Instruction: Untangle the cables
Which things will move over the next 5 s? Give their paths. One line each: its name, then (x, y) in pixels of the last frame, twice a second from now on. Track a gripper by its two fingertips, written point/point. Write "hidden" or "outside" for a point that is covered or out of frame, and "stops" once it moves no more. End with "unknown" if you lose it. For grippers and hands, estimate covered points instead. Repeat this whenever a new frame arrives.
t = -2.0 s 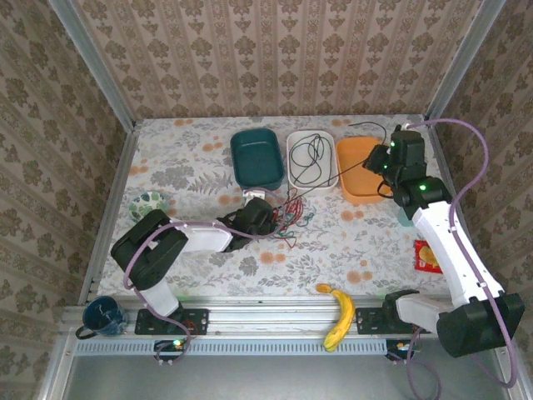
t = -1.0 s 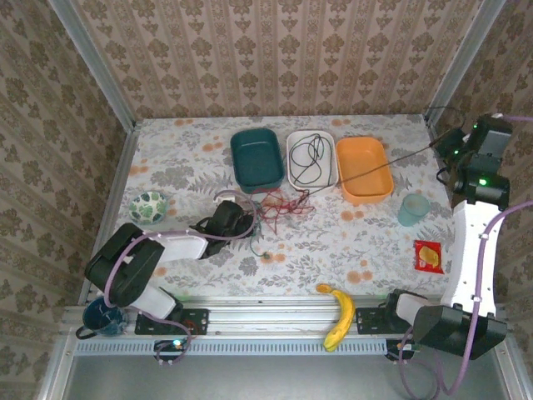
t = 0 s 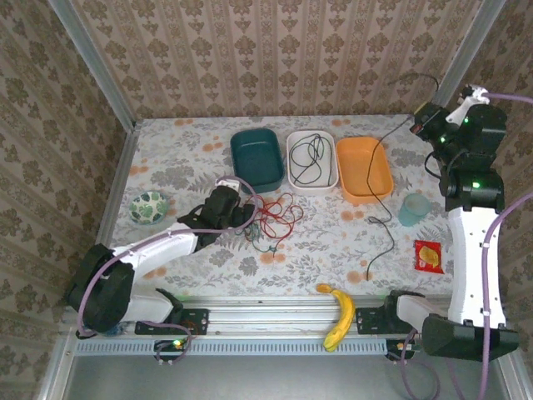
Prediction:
black cable: (390, 173) (351, 109) (340, 125) (328, 140) (316, 156) (315, 161) stops
robot's left gripper: (221, 203)/(248, 207) (222, 215)/(248, 218) (224, 217)/(249, 220) (226, 217)/(251, 221) (226, 218)/(252, 221) (226, 218)/(252, 221) (227, 218)/(253, 222) (227, 219)/(252, 222) (229, 219)/(253, 220) (229, 218)/(253, 220) (234, 219)/(251, 221)
robot's right gripper: (424, 106)/(424, 107) (422, 6)/(423, 7) (353, 6)/(354, 6) (325, 114)/(326, 114) (337, 134)/(337, 134) (330, 160)/(331, 160) (321, 158)/(334, 159) (318, 161)/(331, 162) (268, 213)/(278, 210) (271, 228)/(271, 227) (293, 180)/(293, 180)

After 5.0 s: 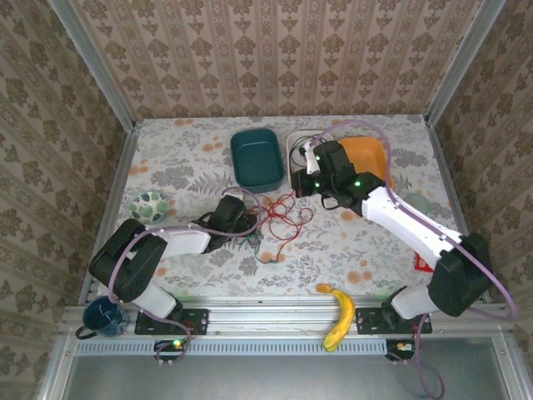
red cable: (287, 219) (296, 178) (324, 173) (365, 163) (407, 169) (414, 133) (408, 112) (414, 95) (426, 87) (417, 94) (388, 119)
red cable: (277, 212) (266, 194) (275, 198) stops
red cable: (280, 215) (267, 204) (274, 208) stops
robot's right gripper: (293, 179)/(294, 179) (339, 142)/(340, 142) (399, 123)/(400, 123) (467, 108)/(467, 109) (468, 93)/(469, 94) (490, 44)/(490, 45) outside outside (466, 23)/(467, 23) outside (434, 31)/(435, 31)

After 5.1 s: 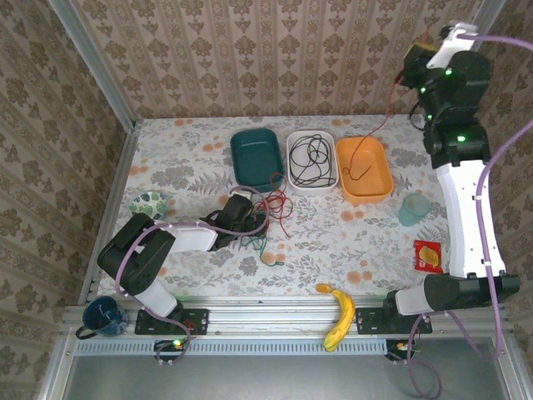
red cable: (381, 125) (361, 159) (349, 169) (353, 175) (355, 174) stops
red cable: (276, 198) (276, 198) (276, 198) (276, 199) (276, 200) (276, 201) (276, 203) (276, 204) (276, 205) (276, 208) (275, 210)
robot's right gripper: (417, 45)/(418, 45) (379, 81)/(380, 81) (348, 107)/(348, 106) (364, 129)/(365, 129) (349, 152)/(361, 151) (339, 147)/(351, 148) (324, 171)/(332, 172) (327, 174)/(327, 174) (353, 164)/(354, 164) (346, 169)/(357, 172) (354, 148)/(367, 151)

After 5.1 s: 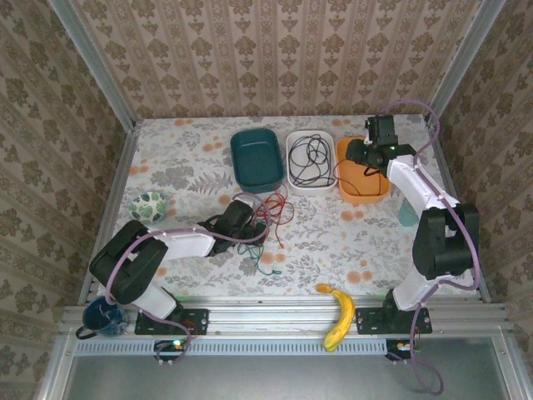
robot's right gripper: (351, 151)/(364, 154) (342, 176)/(353, 179) (341, 180)/(348, 181) (335, 175)/(344, 177) (328, 173)/(336, 174) (329, 173)/(336, 173) (332, 174)/(333, 173) (334, 175)/(335, 175) (355, 168)/(356, 168) (347, 180)/(355, 182) (341, 159)/(353, 161)

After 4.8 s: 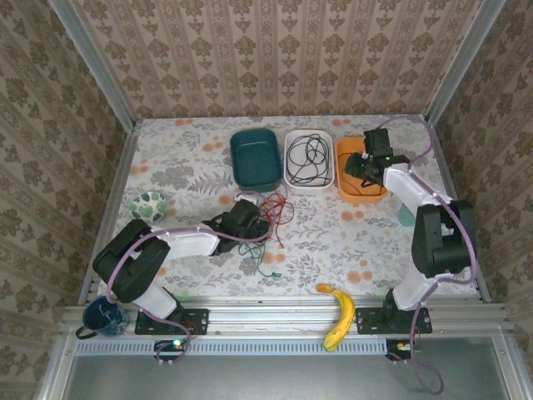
red cable: (275, 211) (275, 211) (275, 209) (276, 206) (290, 197) (351, 164) (366, 161) (362, 171) (355, 176) (357, 173) (358, 172)
robot's right gripper: (350, 167)/(361, 171) (312, 179)/(323, 179) (279, 201)/(289, 200) (278, 200)/(279, 200) (297, 165)/(297, 165) (375, 127)/(376, 128) (393, 132)/(394, 132) (376, 145)/(376, 146) (370, 170)/(371, 171) (379, 163)/(380, 164) (385, 153)/(386, 153)

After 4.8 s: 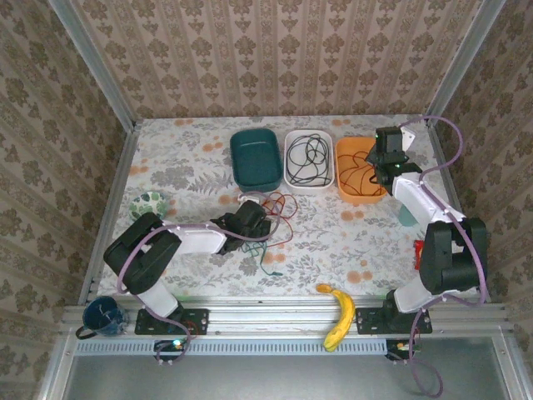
red cable: (280, 217) (280, 217) (280, 217) (280, 217) (280, 213) (294, 191) (327, 167) (342, 154) (324, 156) (305, 155) (337, 116)
robot's left gripper: (238, 220)/(263, 225) (238, 219)/(263, 225) (237, 219)/(263, 224) (237, 218)/(263, 223) (237, 218)/(262, 223) (236, 218)/(262, 223) (236, 219)/(260, 222) (235, 219)/(259, 222) (236, 218)/(260, 222) (250, 217)/(272, 225) (264, 220)/(265, 221)
robot's right gripper: (386, 153)/(387, 153) (368, 163)/(368, 164) (354, 169)/(367, 171) (299, 194)/(311, 192) (290, 225)/(291, 224) (316, 177)/(316, 177) (370, 143)/(370, 144) (399, 130)/(400, 130) (346, 133)/(347, 133) (303, 152)/(303, 152) (330, 115)/(331, 115)

